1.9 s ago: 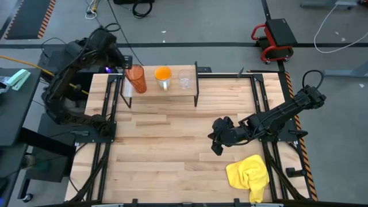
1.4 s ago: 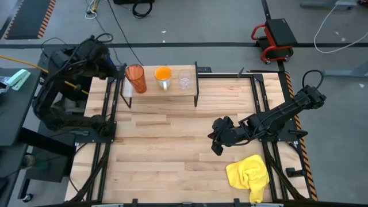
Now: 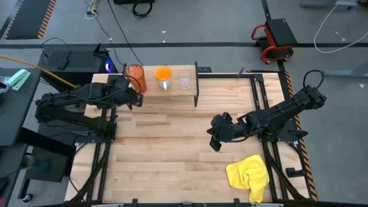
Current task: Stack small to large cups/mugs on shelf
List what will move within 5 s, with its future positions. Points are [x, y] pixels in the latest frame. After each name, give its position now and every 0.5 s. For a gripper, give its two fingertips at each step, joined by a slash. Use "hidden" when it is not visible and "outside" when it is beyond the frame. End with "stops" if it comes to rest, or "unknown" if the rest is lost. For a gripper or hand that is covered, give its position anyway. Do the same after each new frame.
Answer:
robot's left gripper: [132, 92]/[132, 92] [133, 87]/[133, 87] [135, 84]/[135, 84] [136, 85]/[137, 85] [143, 97]/[144, 98] [151, 97]/[151, 98] [144, 110]/[144, 111] [122, 103]/[121, 104] [109, 107]/[109, 108] [100, 107]/[99, 108] [93, 106]/[92, 108]
robot's right gripper: [207, 132]/[207, 131] [207, 132]/[207, 131] [207, 132]/[207, 131] [207, 132]/[207, 132] [210, 134]/[210, 133] [226, 116]/[226, 116] [234, 115]/[234, 115] [248, 106]/[248, 105] [265, 104]/[264, 103] [279, 97]/[278, 97] [288, 92]/[287, 92]

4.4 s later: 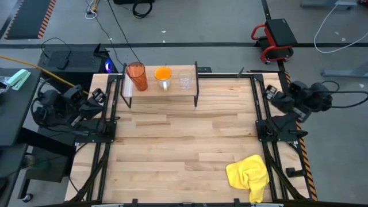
robot's left gripper: [105, 108]/[104, 109] [92, 106]/[92, 107] [103, 113]/[102, 113] [110, 116]/[109, 117] [116, 119]/[115, 120] [121, 122]/[120, 122] [125, 123]/[124, 124] [134, 128]/[134, 129] [139, 132]/[139, 133] stops
robot's right gripper: [269, 102]/[268, 102] [288, 92]/[287, 92] [277, 99]/[277, 98] [269, 105]/[269, 104] [261, 110]/[260, 109] [257, 106]/[257, 106] [248, 102]/[248, 101] [237, 101]/[236, 101] [230, 107]/[230, 106] stops

